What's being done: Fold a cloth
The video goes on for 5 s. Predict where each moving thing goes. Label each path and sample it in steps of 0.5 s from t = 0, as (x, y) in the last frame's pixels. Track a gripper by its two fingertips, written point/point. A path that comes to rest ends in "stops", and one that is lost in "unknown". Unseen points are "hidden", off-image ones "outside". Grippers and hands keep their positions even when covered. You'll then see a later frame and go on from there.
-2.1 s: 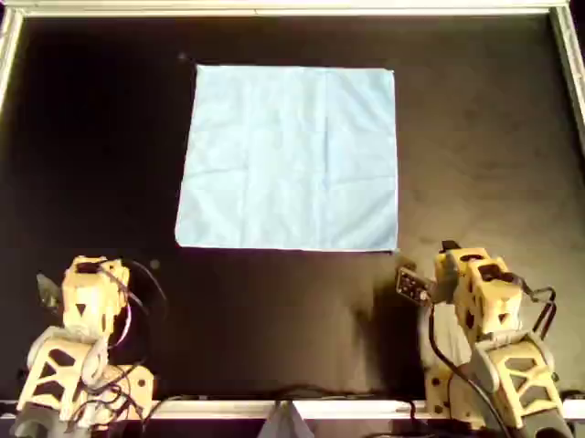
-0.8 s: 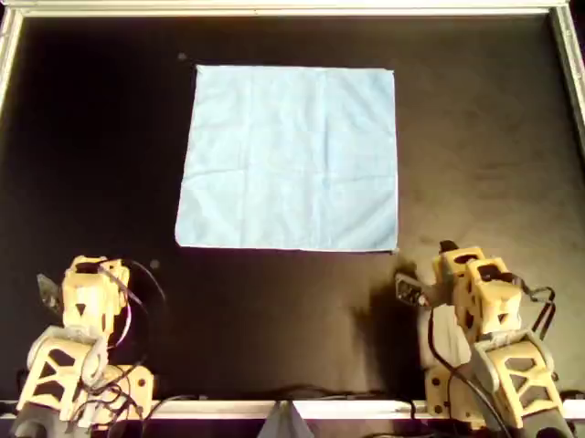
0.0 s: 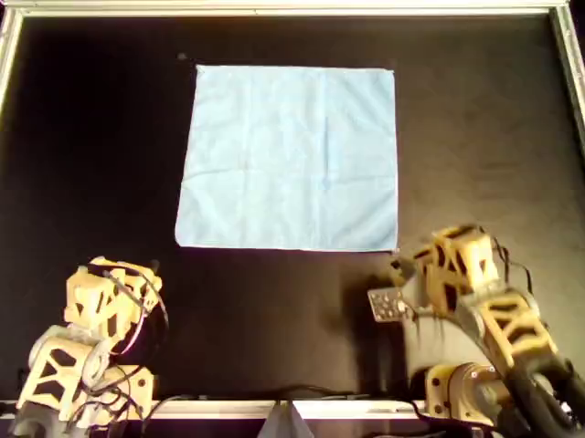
left gripper: (154, 263)/(157, 266) (158, 267)/(164, 272) (170, 247)/(175, 254) (182, 227)/(187, 235) (178, 230)/(185, 240) (173, 239)/(180, 249) (182, 233)/(188, 243) (186, 233)/(191, 241) (186, 239)/(190, 245) (186, 246)/(189, 250) (190, 236)/(193, 239)
right gripper: (392, 266)/(396, 261) (388, 262)/(394, 253) (381, 250)/(387, 242) (375, 238)/(380, 232) (372, 232)/(377, 228) (372, 231)/(376, 228) (372, 231)/(376, 228) (374, 232)/(377, 230) (378, 236)/(382, 233) (383, 240)/(386, 237) (382, 227)/(385, 224)

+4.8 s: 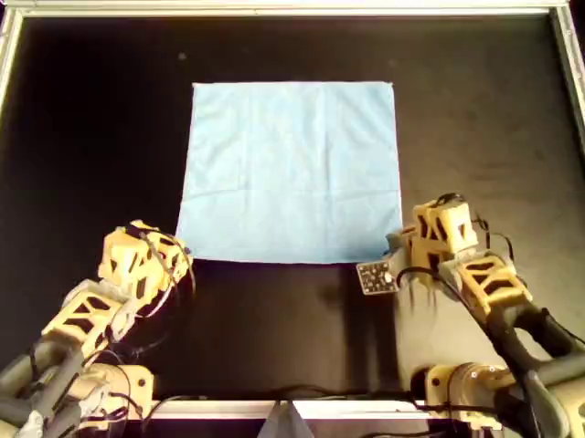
light blue cloth: (292, 174) (292, 164) (292, 151) (292, 138) (293, 131) stops
left gripper: (186, 250)/(188, 253) (198, 215)/(200, 218) (200, 171)/(203, 174) (200, 125)/(203, 128) (196, 102)/(199, 105) (198, 99)/(200, 101) (196, 95)/(203, 100) (151, 107)/(160, 108) (111, 138)/(122, 142) (104, 172)/(115, 184) (133, 212)/(141, 213)
right gripper: (386, 243)/(388, 239) (377, 204)/(379, 200) (372, 161)/(375, 157) (368, 117)/(371, 113) (375, 98)/(377, 95) (375, 97)/(378, 93) (375, 97)/(378, 87) (422, 71)/(428, 54) (458, 51)/(464, 30) outside (463, 195)/(475, 178)

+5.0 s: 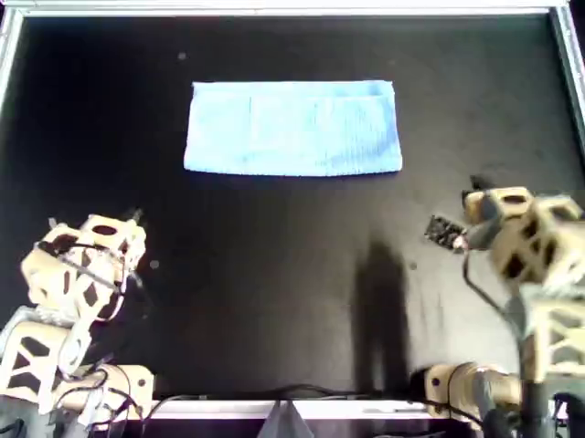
left gripper: (133, 212)/(141, 213) (152, 212)/(158, 213) (166, 189)/(173, 194) (181, 167)/(187, 174) (187, 162)/(193, 171) (192, 162)/(198, 171) (194, 162)/(199, 172) (195, 160)/(200, 169) (198, 159)/(203, 168) (202, 159)/(207, 169) (206, 159)/(211, 169)
right gripper: (463, 195)/(475, 178) (443, 217)/(453, 203) (418, 203)/(426, 188) (393, 189)/(399, 174) (386, 181)/(390, 167) (384, 176)/(387, 163) (382, 165)/(385, 153) (381, 159)/(384, 151) stops

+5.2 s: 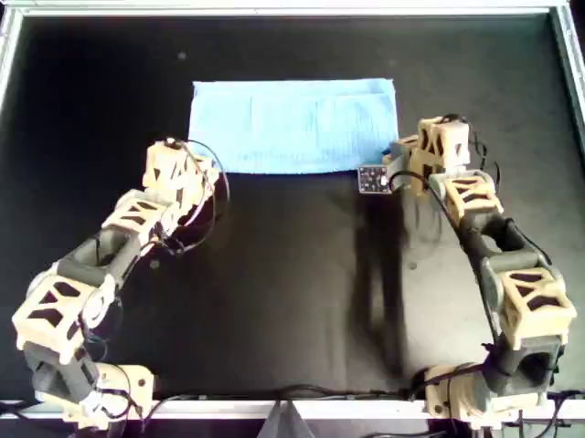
light blue cloth: (293, 126) (294, 126) (294, 126) (293, 129) (286, 144) (286, 163) (280, 182) (279, 189) stops
left gripper: (207, 159)/(213, 170) (211, 159)/(215, 167) (214, 160)/(217, 164) (213, 163)/(216, 167) (204, 181)/(207, 185) (197, 197)/(199, 201) (187, 218)/(190, 221) (183, 225)/(188, 233) (172, 224)/(178, 232) (155, 214)/(167, 223) (155, 214)/(167, 223)
right gripper: (383, 157)/(386, 153) (383, 157)/(386, 153) (383, 157)/(386, 153) (383, 159)/(386, 155) (383, 173)/(386, 169) (386, 196)/(389, 192) (383, 216)/(385, 212) (384, 222)/(387, 212) (392, 232)/(397, 217) (409, 236)/(415, 224) (401, 255)/(406, 239)

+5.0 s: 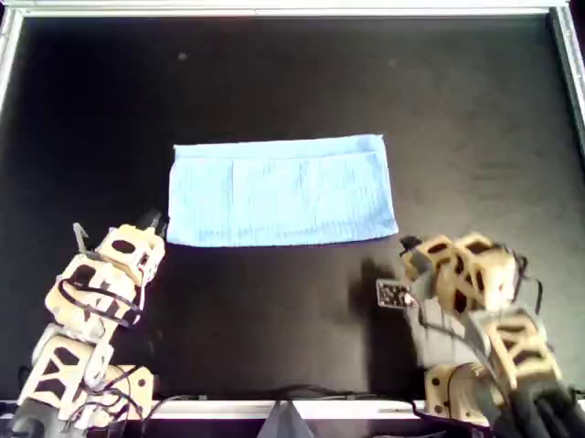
light blue cloth: (281, 193) (281, 193) (281, 193) (281, 193) (280, 193) (280, 193) (265, 194) (250, 194) (235, 194) stops
left gripper: (155, 214)/(167, 223) (155, 214)/(167, 223) (155, 214)/(167, 223) (155, 214)/(167, 223) (155, 213)/(166, 223) (154, 213)/(165, 224) (140, 210)/(151, 221) (126, 207)/(137, 218) (112, 203)/(123, 215) stops
right gripper: (401, 255)/(406, 239) (394, 244)/(398, 231) (386, 234)/(390, 222) (383, 227)/(386, 224) (383, 215)/(385, 211) (382, 203)/(385, 199) (318, 201)/(321, 197) (255, 200)/(257, 196) (191, 198)/(194, 194) (188, 201)/(192, 197) (201, 192)/(207, 183)

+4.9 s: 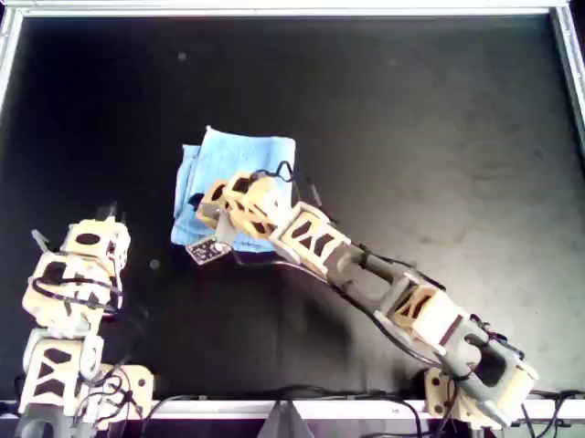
left gripper: (112, 203)/(123, 215) (112, 203)/(123, 215) (113, 204)/(124, 215) (116, 207)/(124, 214) (123, 228)/(129, 231) (126, 249)/(132, 251) (125, 261)/(130, 263) (125, 274)/(128, 276) (127, 291)/(131, 293) stops
right gripper: (189, 204)/(195, 195) (250, 142)/(255, 132) (412, 161)/(416, 151) (476, 203)/(482, 193) (469, 245)/(474, 238) (467, 252)/(472, 248) (473, 243)/(478, 240) (479, 234)/(484, 232) (470, 257)/(474, 254) (467, 263)/(472, 260) (467, 263)/(472, 260)

